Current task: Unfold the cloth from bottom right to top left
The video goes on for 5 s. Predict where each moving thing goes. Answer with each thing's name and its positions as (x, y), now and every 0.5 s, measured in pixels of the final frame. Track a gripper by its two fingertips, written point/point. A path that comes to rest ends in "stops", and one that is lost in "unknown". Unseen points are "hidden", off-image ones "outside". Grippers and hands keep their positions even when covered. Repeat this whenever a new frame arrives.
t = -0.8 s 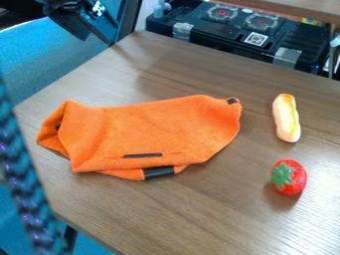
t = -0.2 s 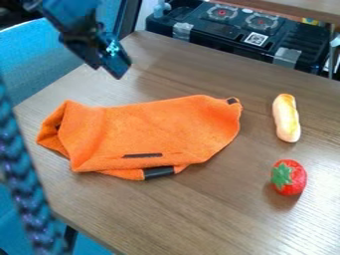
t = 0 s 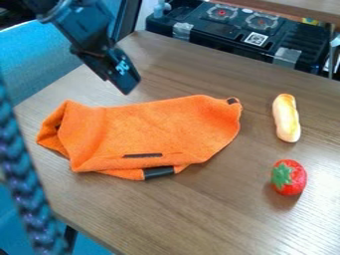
orange cloth: (141, 136) (141, 136) (141, 136) (141, 136) (141, 136) (141, 136) (141, 136) (139, 136) (140, 127) (139, 117) (138, 112)
black robot gripper: (132, 89)/(113, 81) (149, 121)/(135, 111) (160, 150)/(150, 138) (157, 168)/(150, 150) (154, 172)/(149, 154) (151, 169)/(151, 156) (147, 165)/(152, 157) (143, 130)/(149, 124) (148, 83)/(142, 84) (146, 61)/(139, 64) (143, 49)/(136, 52)

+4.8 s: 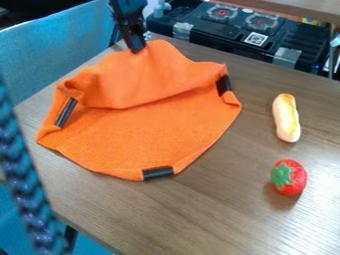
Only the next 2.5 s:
black robot gripper: (144, 48)/(137, 52) (142, 50)/(135, 53) (139, 49)/(132, 53) (136, 46)/(129, 50) (133, 47)/(126, 49) (133, 54)/(126, 57)

